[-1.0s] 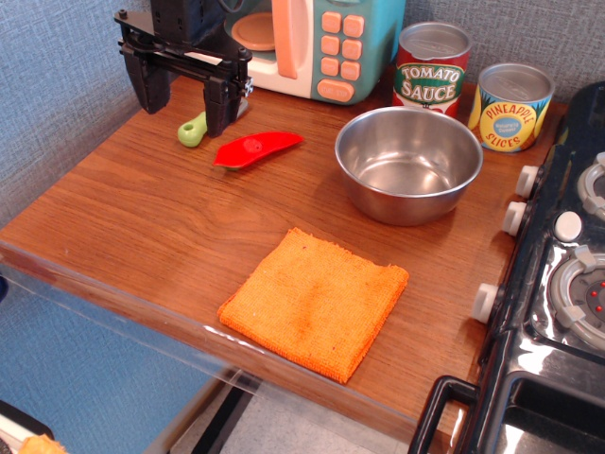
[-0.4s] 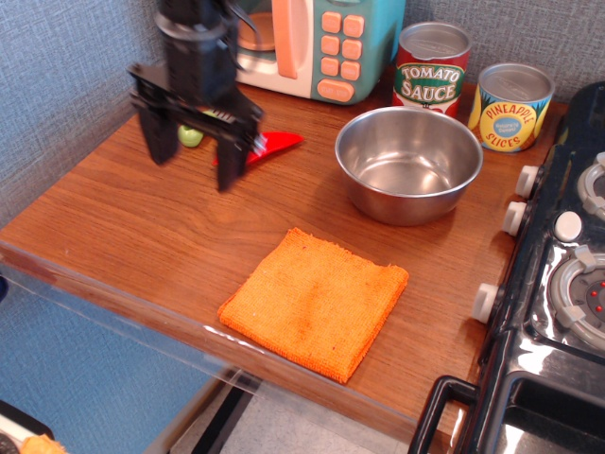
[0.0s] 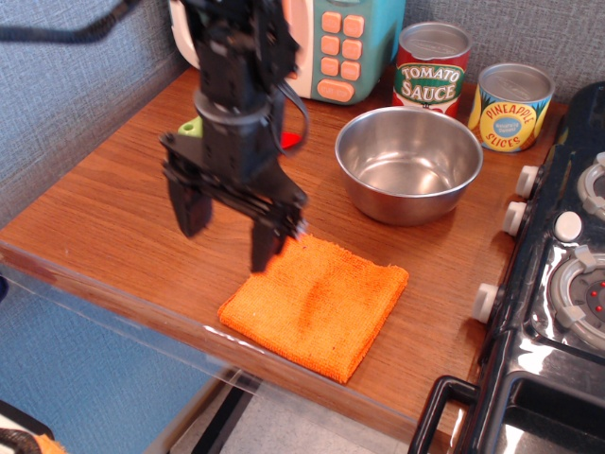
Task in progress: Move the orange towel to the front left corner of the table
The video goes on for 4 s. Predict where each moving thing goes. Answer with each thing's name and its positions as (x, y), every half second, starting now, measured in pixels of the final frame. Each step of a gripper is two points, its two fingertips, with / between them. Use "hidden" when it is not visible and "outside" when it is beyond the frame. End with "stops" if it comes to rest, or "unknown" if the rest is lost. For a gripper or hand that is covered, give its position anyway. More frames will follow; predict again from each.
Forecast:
orange towel: (313, 303) (313, 303) (313, 303) (311, 302) (305, 288) (223, 248) (127, 218) (113, 217) (119, 224)
black robot gripper: (190, 236)/(258, 271) (232, 287)/(298, 325) (262, 286)/(328, 317) (256, 290)/(318, 319) (253, 272)/(310, 303) (172, 240)/(226, 263) (77, 216)/(130, 231) (67, 184)/(121, 200) (82, 139)/(139, 157)

